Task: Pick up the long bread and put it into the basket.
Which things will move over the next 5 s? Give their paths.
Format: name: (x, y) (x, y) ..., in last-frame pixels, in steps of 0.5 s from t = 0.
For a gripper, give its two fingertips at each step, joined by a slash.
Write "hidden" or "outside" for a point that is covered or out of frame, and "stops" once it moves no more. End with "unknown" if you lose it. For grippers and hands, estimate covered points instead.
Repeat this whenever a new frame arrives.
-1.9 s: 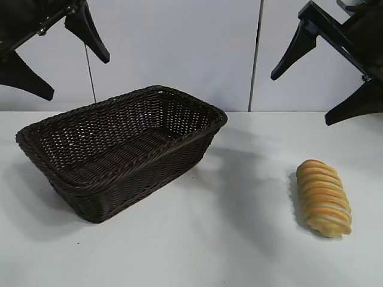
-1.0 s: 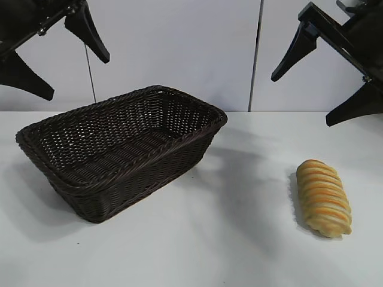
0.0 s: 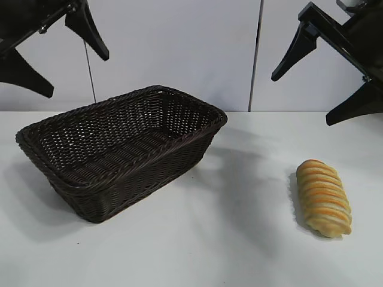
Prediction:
dark wicker basket: (121, 152) (121, 152) (125, 153) (148, 160) (151, 124) (165, 140) (178, 158) stops
left gripper: (51, 95)/(107, 59) (27, 131)/(92, 99) (25, 180)/(86, 154) (50, 177)/(71, 173) (60, 126)/(77, 124) (83, 136)/(98, 133) (92, 150)/(118, 144) (80, 143)/(132, 132) outside outside outside
right gripper: (273, 80)/(327, 124) (273, 80)/(327, 123) (273, 81)/(327, 124) (273, 82)/(327, 124) (273, 82)/(327, 124) (273, 82)/(327, 124) (273, 81)/(327, 123) (273, 80)/(327, 123) (273, 80)/(327, 123) (272, 72)/(326, 114) (271, 62)/(324, 105)

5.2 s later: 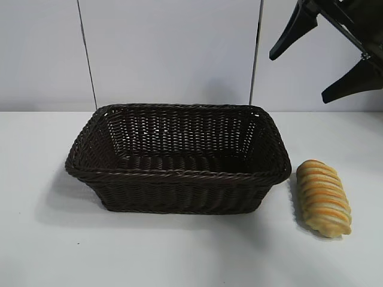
long ridged bread: (324, 198) (324, 198) (324, 198) (324, 198) (324, 198) (334, 183) (345, 168) (325, 109) (261, 97) (198, 124) (189, 154)
right gripper: (271, 59)/(324, 101) (277, 66)/(332, 105) (296, 90)/(355, 115) (305, 128)/(366, 145) (315, 166)/(376, 174) (325, 164)/(366, 166) (335, 162)/(356, 159) (315, 107)/(333, 102) (257, 100)/(270, 94) (201, 133)/(207, 124) (191, 164)/(200, 153)

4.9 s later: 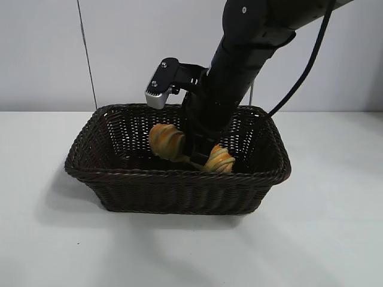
long ridged bread: (191, 151) (180, 166) stops
right gripper: (195, 164)/(201, 153) (179, 162)/(194, 152) (163, 111)/(196, 99) (193, 65)/(248, 58) (272, 47)/(332, 44) (306, 12)/(372, 12) outside outside outside outside outside

